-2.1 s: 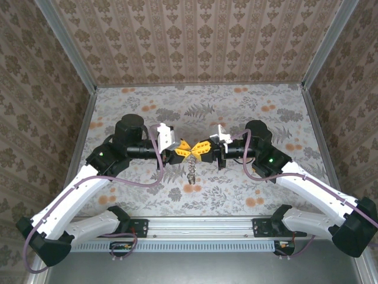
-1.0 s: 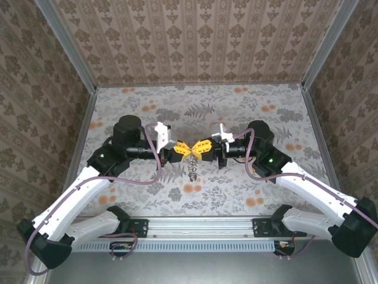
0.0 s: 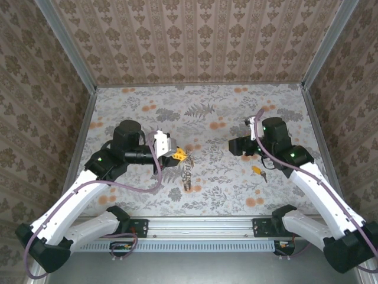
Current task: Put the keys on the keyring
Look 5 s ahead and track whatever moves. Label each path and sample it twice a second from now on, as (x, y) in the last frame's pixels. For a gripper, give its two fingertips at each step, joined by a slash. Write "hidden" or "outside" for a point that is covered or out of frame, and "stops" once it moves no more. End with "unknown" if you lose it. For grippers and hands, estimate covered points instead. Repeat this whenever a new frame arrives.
metal keyring with small rings: (187, 171) (192, 170) (192, 163) (188, 160) (187, 159) (188, 159) (189, 160) (189, 161) (190, 162) stops
key with yellow tag: (259, 173) (259, 173) (259, 173) (259, 173) (252, 173) (244, 172) (241, 172) stops
small silver key: (192, 162) (194, 162) (194, 157) (190, 152) (191, 152) (192, 152) (192, 153) (192, 154) stops
robot's left gripper: (186, 157)/(186, 157) (190, 161)/(190, 161) (188, 154)/(188, 154) (184, 149)/(184, 150) (184, 147)/(185, 148) (185, 147)/(185, 148) (187, 151)/(187, 151) stops
robot's right gripper: (229, 143)/(244, 138) (247, 154)/(263, 157) (253, 160)/(267, 168) (252, 160)/(264, 169) (237, 161)/(249, 169) (224, 156)/(237, 160) (240, 164)/(252, 167) (241, 167)/(249, 170) (242, 169)/(247, 170) (243, 168)/(245, 169) (244, 168)/(244, 168)

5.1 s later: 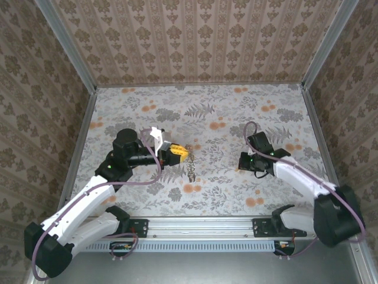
key with yellow tag: (240, 169) (220, 153) (203, 157) (195, 159) (194, 158) stops
robot's right gripper: (241, 163)/(242, 164) (218, 149)/(218, 149) (201, 154)/(202, 153) (192, 156)/(192, 155) (192, 153)/(192, 153) stops

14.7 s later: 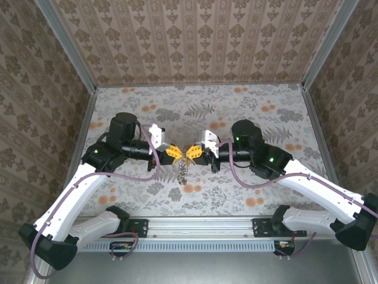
robot's right gripper: (187, 156)/(187, 155) (186, 159)/(186, 159) (187, 158)/(187, 157) (189, 159)/(189, 157) (189, 159)/(189, 158) (189, 164)/(190, 157) (196, 152)/(198, 146) (188, 155)/(189, 151) (186, 156)/(186, 152) (186, 154)/(187, 148) (186, 152)/(187, 146)

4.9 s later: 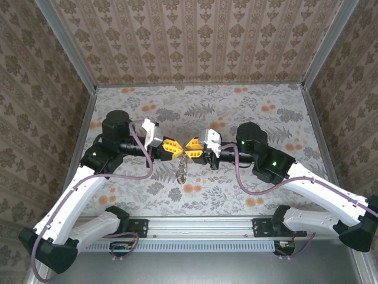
metal keyring with small rings: (182, 166) (181, 164) (186, 165) (192, 164) (191, 164) (190, 164) (188, 166) (185, 165) stops
key with yellow tag: (188, 160) (188, 162) (192, 159) (196, 160) (195, 160) (194, 160) (194, 160) (193, 160) (191, 158) stops
small silver key: (184, 160) (184, 163) (188, 160) (193, 161) (192, 161) (192, 161) (191, 162) (189, 162) (188, 159) stops
robot's right gripper: (186, 152)/(187, 146) (183, 152)/(184, 151) (190, 146)/(190, 145) (193, 152)/(193, 152) (191, 151)/(191, 151) (191, 152)/(191, 151) (191, 152)/(191, 151) (188, 152)/(188, 148) (189, 150)/(189, 146) (189, 152)/(189, 147) (194, 151)/(195, 143)

